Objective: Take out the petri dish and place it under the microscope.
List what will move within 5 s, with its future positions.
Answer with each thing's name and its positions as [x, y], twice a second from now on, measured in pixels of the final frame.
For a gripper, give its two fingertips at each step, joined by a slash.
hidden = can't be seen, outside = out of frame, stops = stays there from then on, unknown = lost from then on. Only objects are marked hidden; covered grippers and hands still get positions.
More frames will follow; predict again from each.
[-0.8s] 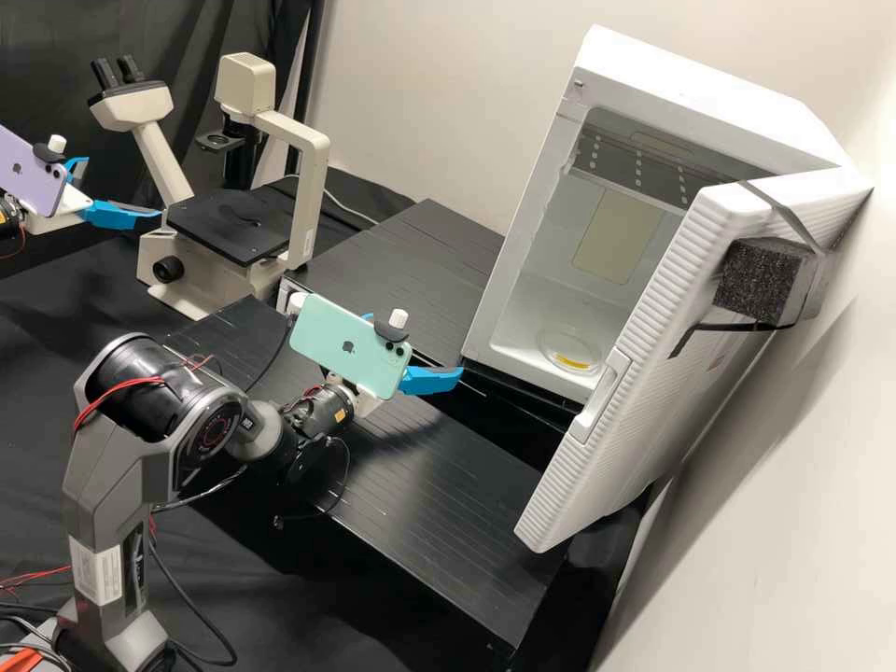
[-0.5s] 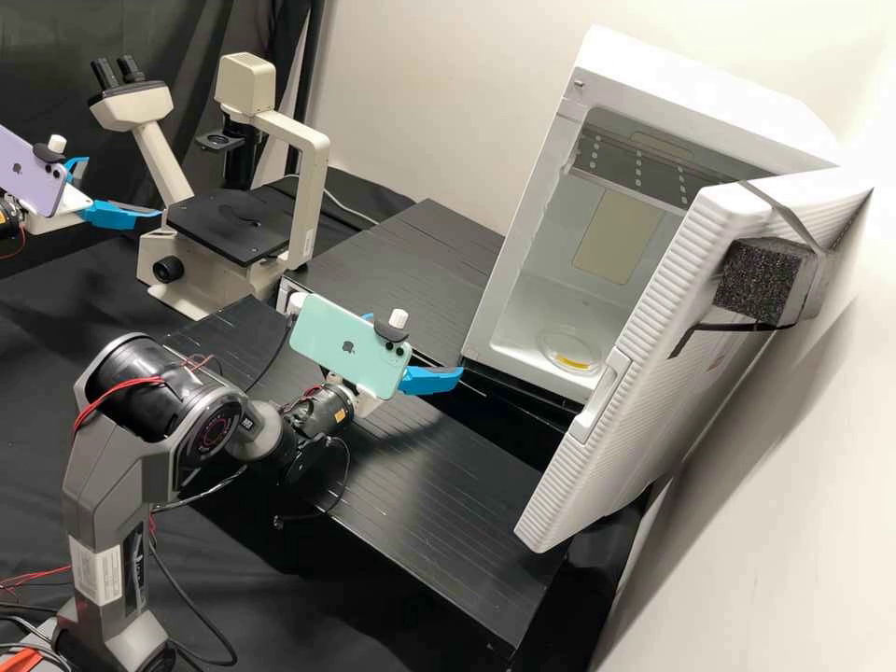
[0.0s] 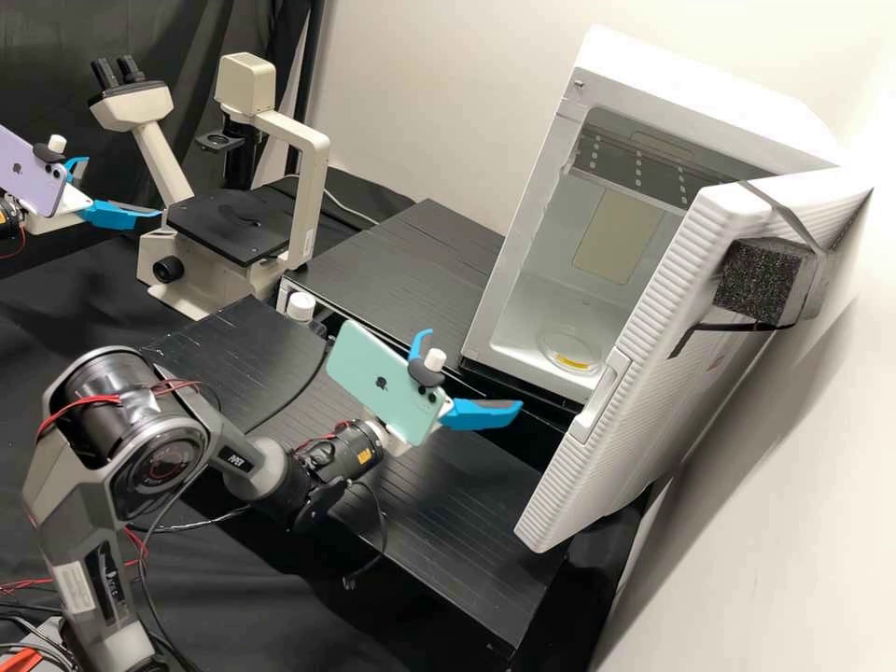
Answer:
clear petri dish with yellow label: [571, 350] [571, 350] [571, 350] [571, 350] [571, 350] [571, 350] [571, 350] [571, 350] [571, 349] [570, 349] [566, 370]
robot's right gripper: [517, 409]/[428, 336] [579, 412]/[492, 334] [608, 389]/[519, 320] [622, 390]/[535, 324] [613, 377]/[524, 318] [617, 379]/[531, 320] [602, 368]/[539, 325] [603, 367]/[539, 326] [601, 365]/[537, 324] [598, 368]/[536, 326] [612, 394]/[548, 346]

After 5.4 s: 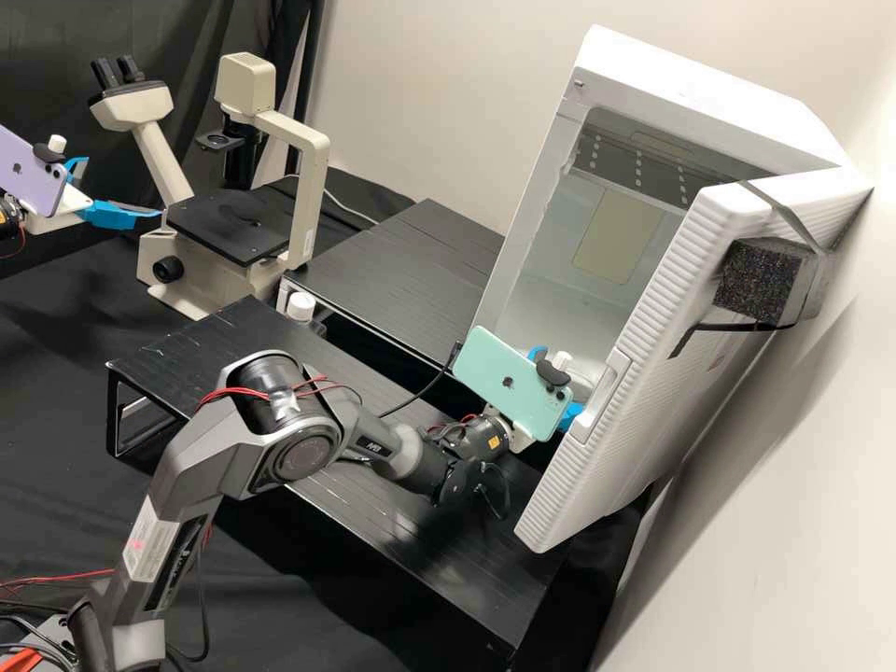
clear petri dish with yellow label: [563, 385] [542, 412] [424, 339] [314, 274] [242, 230] [236, 226] [230, 223] [225, 220] [221, 219] stops
robot's right gripper: [611, 410]/[546, 359] [583, 432]/[516, 376] [459, 343]/[379, 306] [334, 262]/[249, 244] [285, 228]/[203, 213] [284, 226]/[210, 213] [266, 223]/[194, 213] [267, 221]/[198, 213] [260, 219]/[193, 215] [270, 222]/[181, 219] [274, 221]/[187, 220]

